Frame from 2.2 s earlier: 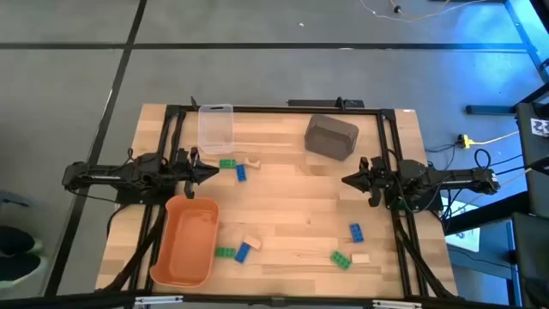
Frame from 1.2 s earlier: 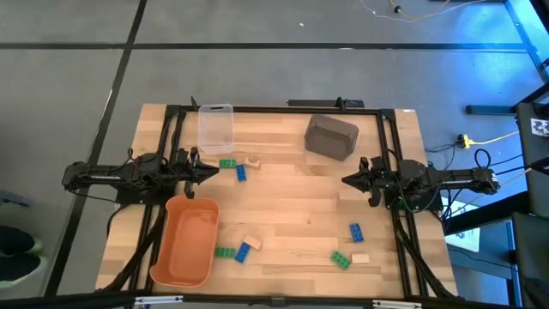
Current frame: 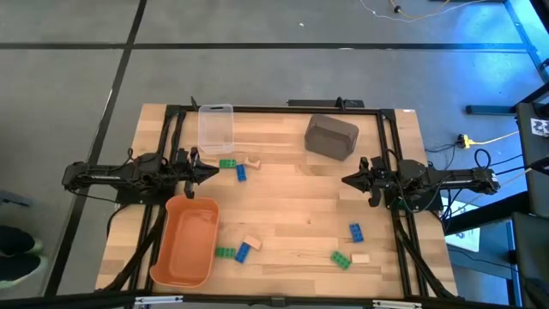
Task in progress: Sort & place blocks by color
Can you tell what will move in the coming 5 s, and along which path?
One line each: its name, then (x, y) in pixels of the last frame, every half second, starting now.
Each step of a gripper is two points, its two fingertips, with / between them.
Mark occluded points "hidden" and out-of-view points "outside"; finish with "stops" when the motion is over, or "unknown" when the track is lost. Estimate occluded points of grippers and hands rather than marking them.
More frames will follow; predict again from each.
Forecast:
robot's right gripper: (342, 181)/(342, 181) (342, 181)/(342, 181) (342, 181)/(342, 181) (342, 181)/(342, 181) (342, 181)/(342, 181) (342, 181)/(342, 181) (342, 180)/(342, 180) (354, 158)/(354, 158) (357, 157)/(355, 152) (353, 179)/(355, 176) (358, 221)/(367, 216)

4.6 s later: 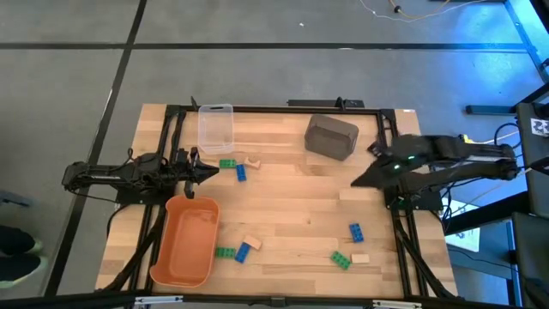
blue toy brick: (356, 233) (356, 233) hidden hidden hidden (331, 212) (308, 196) (292, 159) (311, 138) hidden hidden
robot's right gripper: (350, 189)/(353, 186) (357, 223)/(367, 220) (354, 233)/(365, 232) (351, 234)/(362, 232) (351, 228)/(358, 225) (330, 207)/(335, 203) (296, 206)/(297, 200) (287, 160)/(288, 155) (304, 130)/(308, 128) (330, 136)/(335, 134) (329, 137)/(340, 133)

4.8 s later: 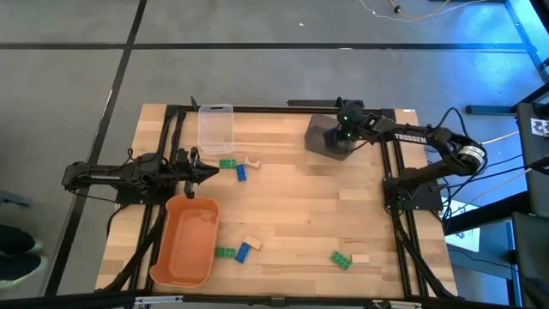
robot's left gripper: (220, 170)/(219, 172) (220, 170)/(219, 172) (220, 170)/(219, 172) (220, 169)/(219, 171) (213, 150)/(213, 151) (220, 139)/(224, 148) (227, 134)/(229, 148) (227, 145)/(229, 158) (230, 153)/(230, 166) (230, 159)/(229, 171) (228, 160)/(227, 172)
robot's right gripper: (330, 136)/(339, 133) (325, 136)/(335, 132) (311, 148)/(312, 141) (309, 160)/(305, 149) (309, 152)/(305, 142) (310, 154)/(305, 143) (321, 142)/(315, 130) (321, 142)/(315, 131) (320, 141)/(314, 131) (316, 142)/(311, 133) (315, 143)/(311, 134)

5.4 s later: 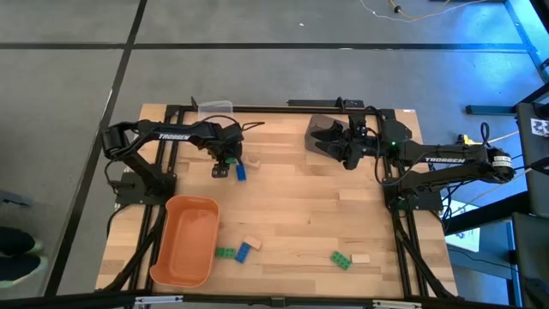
green toy brick: (228, 160) (227, 159) (226, 158) (225, 158) (224, 158) (224, 159) hidden hidden hidden hidden (247, 130)
robot's left gripper: (225, 158)/(224, 170) (223, 158)/(222, 170) (222, 157)/(221, 169) (225, 150)/(224, 162) (224, 152)/(223, 163) (223, 154)/(222, 166) (224, 161)/(222, 172) (224, 165)/(220, 176) (226, 167)/(221, 177) (230, 162)/(227, 168) (251, 128)/(252, 135)

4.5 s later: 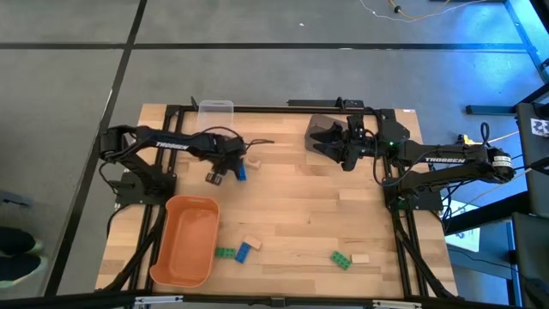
green toy brick: hidden (247, 130) (245, 132) (238, 118) (231, 104) (223, 102) (214, 120) (214, 122) (211, 121) (211, 124) (212, 128)
robot's left gripper: (230, 162)/(227, 168) (251, 128)/(252, 135) (248, 124)/(249, 131) (248, 124)/(249, 130) (239, 107)/(243, 113) (223, 97)/(228, 101) (218, 112)/(224, 117) (219, 114)/(224, 118) (215, 112)/(221, 117) (211, 116)/(217, 122) (215, 115)/(226, 124)

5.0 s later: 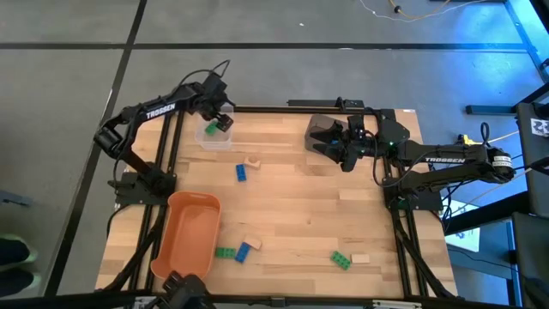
robot's left gripper: (215, 115)/(226, 124) (257, 137)/(263, 149) (275, 161)/(275, 179) (268, 149)/(269, 166) (244, 132)/(245, 148) (238, 142)/(234, 159) (238, 147)/(233, 165) (239, 143)/(237, 159) (239, 141)/(238, 157) stops
robot's right gripper: (313, 145)/(310, 135) (313, 145)/(310, 134) (313, 147)/(310, 136) (314, 147)/(310, 136) (314, 146)/(310, 135) (314, 150)/(310, 142) (318, 200)/(309, 191) (331, 259)/(329, 244) (338, 272)/(347, 258) (338, 270)/(348, 257) (337, 268)/(346, 255)

